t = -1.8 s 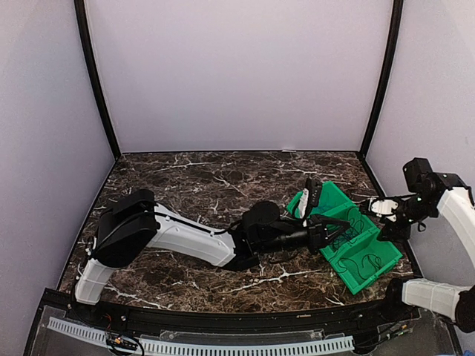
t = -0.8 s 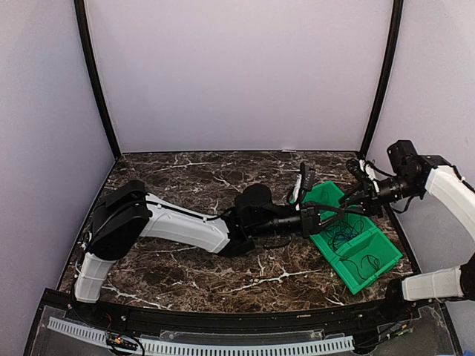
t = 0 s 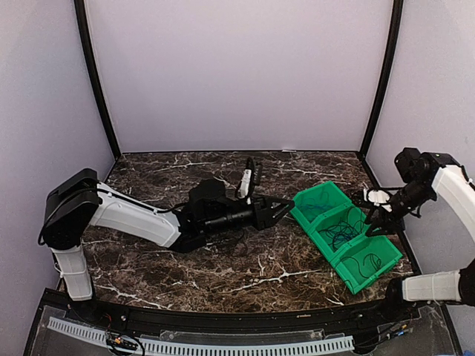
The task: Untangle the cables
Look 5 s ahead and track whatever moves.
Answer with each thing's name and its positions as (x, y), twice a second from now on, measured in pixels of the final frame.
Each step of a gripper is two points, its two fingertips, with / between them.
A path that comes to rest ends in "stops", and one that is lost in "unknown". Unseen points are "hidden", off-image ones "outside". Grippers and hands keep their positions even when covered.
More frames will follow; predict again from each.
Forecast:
black cable: (350, 262) (352, 265) (354, 266) (356, 266) (359, 264) (360, 263) (361, 261) (361, 261) (360, 263) stops
robot's left gripper: (287, 203)/(294, 205) (262, 203)/(271, 205) (256, 203)/(266, 204) (252, 203)/(261, 204) (251, 204)/(260, 206) (248, 205)/(258, 207) (249, 206)/(259, 208) (245, 212)/(254, 213) (240, 215)/(251, 218) (221, 215)/(235, 221) (218, 215)/(233, 221)
robot's right gripper: (367, 235)/(366, 223) (359, 280)/(351, 263) (355, 281)/(344, 263) (351, 290)/(340, 279) (340, 282)/(340, 281) (359, 249)/(359, 249) (378, 235)/(378, 235) (371, 249)/(371, 249) (373, 241)/(369, 224) (356, 273)/(346, 255) (364, 286)/(356, 274)

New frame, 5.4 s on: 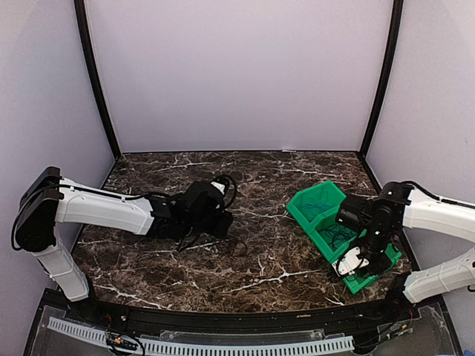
thin dark cable: (235, 246) (235, 246) (235, 246) (235, 246) (235, 246) (235, 246) (235, 246) (235, 246) (241, 227) (242, 218) (237, 208)
robot's left gripper: (217, 214)/(232, 220) (204, 218)/(221, 223) (201, 219)/(218, 225) (188, 226)/(204, 223) (192, 237)/(206, 228) (193, 236)/(206, 228) (195, 229)/(208, 224) (204, 232)/(212, 229) (199, 238)/(202, 237) (198, 220)/(210, 223) (218, 204)/(229, 210)
robot's right gripper: (362, 273)/(361, 273) (375, 263)/(375, 263) (374, 255)/(370, 243) (349, 225)/(344, 205) (273, 228)/(270, 212) (238, 241)/(238, 227) (233, 240)/(232, 234) (232, 238)/(232, 237) (240, 188)/(241, 188) (239, 187)/(239, 187) (232, 177)/(232, 177)

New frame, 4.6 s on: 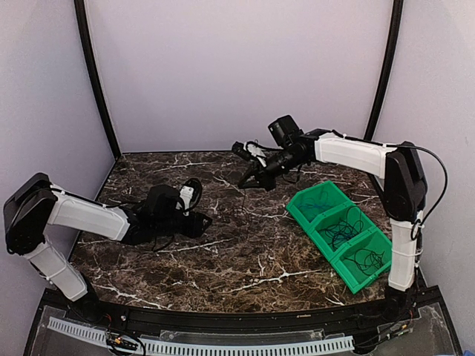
thin dark cable: (242, 217) (237, 206) (238, 175) (226, 161) (193, 176) (185, 187) (201, 195) (207, 201) (205, 206) (204, 204) (205, 200)
robot's left gripper: (199, 217)/(211, 221) (221, 200)/(232, 207) (239, 192)/(245, 194) (216, 187)/(219, 188) (180, 176)/(181, 176) (179, 171)/(180, 172) (200, 180)/(202, 181) (199, 176)/(200, 177) (201, 177)/(203, 178) (200, 177)/(202, 178) (194, 176)/(196, 177)
robot's right gripper: (239, 187)/(239, 187) (230, 174)/(230, 174) (223, 121)/(223, 121) (284, 54)/(284, 54) (282, 135)/(282, 134) (243, 188)/(242, 176) (206, 181)/(206, 173) (204, 199)/(203, 191) (203, 207)/(201, 198) (203, 204)/(202, 203) (217, 166)/(217, 166)

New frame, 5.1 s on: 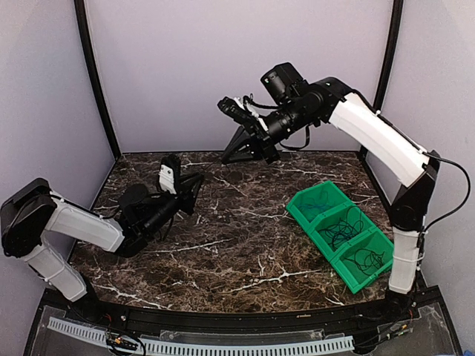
thin dark cable: (205, 199) (200, 203) (194, 207) (193, 219) (212, 221) (231, 217) (248, 185) (266, 152) (292, 129) (310, 125) (281, 127)
robot's left gripper: (197, 177)/(202, 179) (201, 178)/(212, 184) (187, 171)/(200, 174) (169, 174)/(181, 177) (175, 216)/(188, 218) (196, 236)/(207, 239) (207, 227)/(213, 229) (194, 239)/(195, 239) (166, 248)/(167, 248) (159, 232)/(168, 231) (183, 189)/(197, 191)
robot's right gripper: (222, 161)/(222, 161) (225, 162)/(225, 162) (237, 150)/(237, 150) (236, 193)/(236, 193) (231, 193)/(231, 193) (229, 194)/(229, 194) (227, 195)/(227, 195) (260, 135)/(260, 135) (300, 100)/(300, 100) (313, 93)/(313, 93) (294, 94)/(294, 94)

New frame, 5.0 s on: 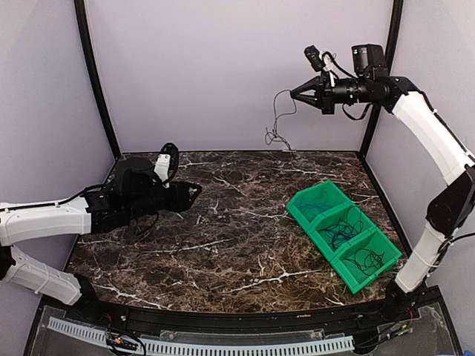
thin dark cable: (279, 128) (255, 149) (248, 156) (244, 158) (240, 157) (233, 155) (221, 164) (216, 191) (219, 210) (226, 224) (226, 228)
robot's left gripper: (186, 186)/(200, 188) (234, 189)/(248, 195) (241, 190)/(252, 194) (233, 181)/(245, 184) (225, 172)/(230, 169) (229, 176)/(229, 176) (175, 168)/(176, 168) (183, 173)/(183, 173) (200, 184)/(200, 184) (212, 188)/(212, 188) (217, 190)/(217, 190)
robot's right gripper: (291, 95)/(291, 95) (261, 114)/(261, 114) (256, 118)/(256, 118) (256, 118)/(256, 118) (255, 119)/(255, 119) (255, 120)/(255, 120) (276, 121)/(276, 121) (267, 182)/(267, 182) (265, 200)/(260, 187) (238, 199)/(237, 193) (233, 202)/(232, 195)

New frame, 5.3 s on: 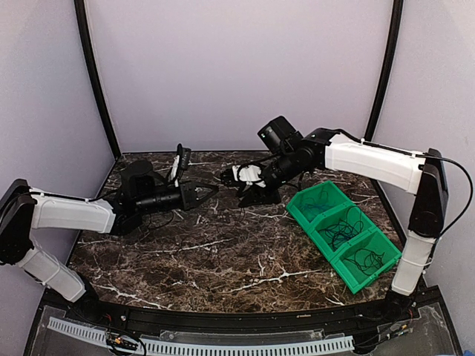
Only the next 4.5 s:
thin dark cable: (226, 231) (226, 229) (228, 235) (229, 242) (229, 243) (230, 242) (231, 241) (234, 241) stops
robot's left gripper: (217, 190)/(218, 190) (219, 189)/(219, 189) (202, 180)/(209, 185) (223, 198)/(228, 204) (229, 197)/(233, 204) (232, 201)/(234, 203) (233, 200)/(234, 201) (236, 203)/(237, 204) (238, 205)/(239, 206) (239, 201)/(240, 202)
robot's right gripper: (240, 207)/(238, 198) (242, 201)/(242, 201) (239, 206)/(239, 206) (239, 211)/(239, 211) (238, 212)/(238, 212) (238, 212)/(238, 212) (238, 211)/(238, 209) (254, 192)/(253, 188) (248, 200)/(248, 197) (245, 203)/(244, 200)

